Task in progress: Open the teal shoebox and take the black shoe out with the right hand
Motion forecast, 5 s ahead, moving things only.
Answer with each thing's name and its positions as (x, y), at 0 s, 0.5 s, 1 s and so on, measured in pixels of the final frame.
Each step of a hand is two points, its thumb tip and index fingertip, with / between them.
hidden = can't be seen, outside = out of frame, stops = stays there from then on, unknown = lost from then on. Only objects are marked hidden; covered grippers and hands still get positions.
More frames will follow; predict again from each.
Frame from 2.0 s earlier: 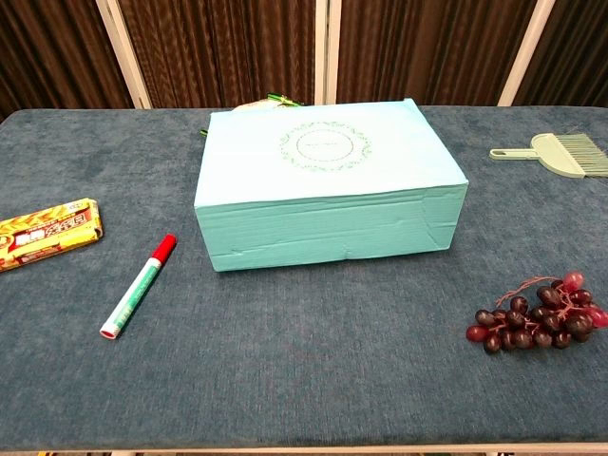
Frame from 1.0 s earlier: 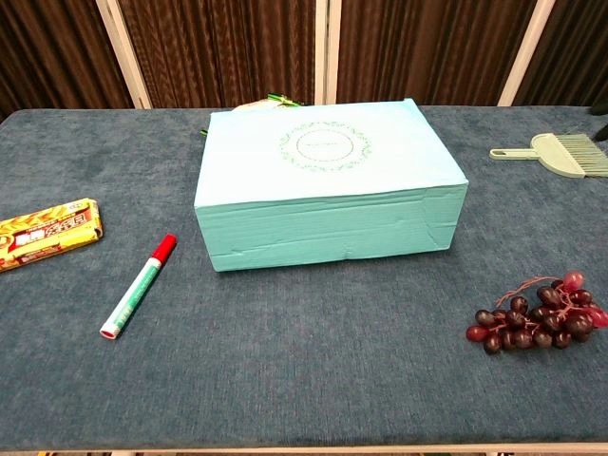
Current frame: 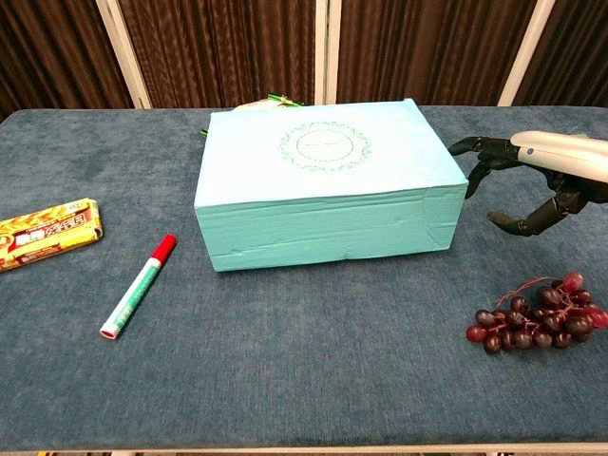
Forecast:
teal shoebox: (328, 182) (305, 184) (280, 193) (277, 195) (276, 196) (276, 196) (276, 196) (275, 195) (272, 191) (273, 162) (296, 149)
marker with red cap: (139, 287) (139, 287) (125, 285) (121, 285) stops
right robot hand: (488, 215)/(465, 198) (473, 238)/(447, 220) (454, 271)/(423, 249) (476, 252)/(439, 224) (480, 201)/(440, 150) (446, 182)/(414, 113) (416, 198)/(388, 129) (403, 200)/(367, 131) (400, 187)/(374, 135) (411, 153)/(417, 121) (426, 97)/(440, 121)

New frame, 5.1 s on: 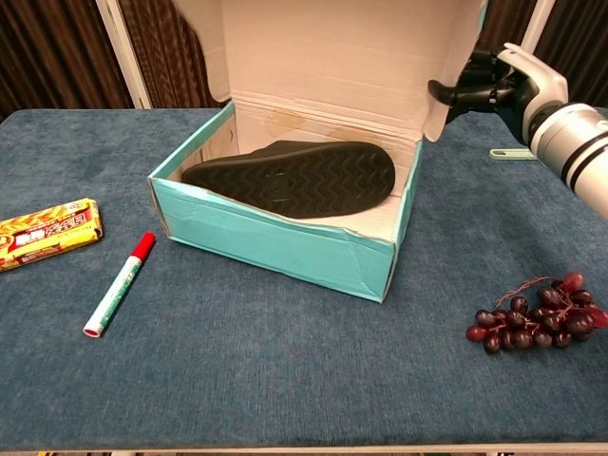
teal shoebox: (302, 147) (319, 162) (315, 181) (314, 182) (314, 182) (314, 182) (314, 182) (314, 182) (315, 182) (306, 180) (272, 189)
black shoe: (294, 180) (307, 181) (306, 180) (305, 181) (305, 181) (305, 181) (305, 181) (306, 182) (310, 179) (311, 144) (350, 55)
right robot hand: (429, 85)/(443, 122) (460, 60)/(483, 98) (461, 49)/(497, 42) (395, 100)/(415, 37) (320, 181)/(299, 103) (287, 185)/(272, 117) (273, 192)/(261, 135) (266, 195)/(258, 152) (262, 173)/(256, 151) (263, 127)/(259, 101) (300, 25)/(300, 0)

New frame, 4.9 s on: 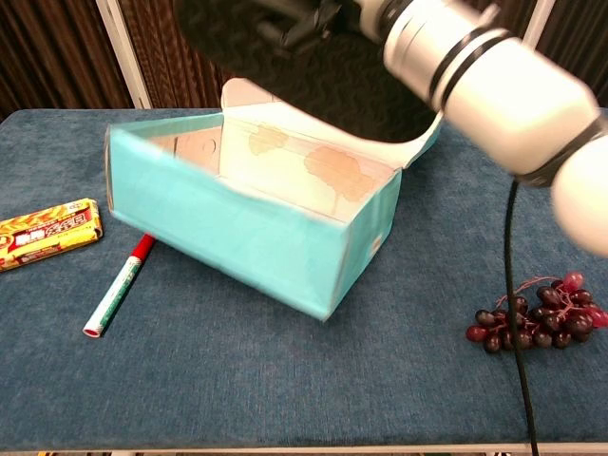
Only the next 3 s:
teal shoebox: (271, 186) (276, 201) stops
black shoe: (310, 59) (513, 38) (600, 116) (579, 193) (553, 208) (549, 214) (548, 216)
right robot hand: (258, 28)/(257, 0) (467, 11)/(475, 0) (589, 96)/(591, 49) (550, 169)/(545, 141) (517, 198)/(504, 135) (529, 161)/(528, 56) outside

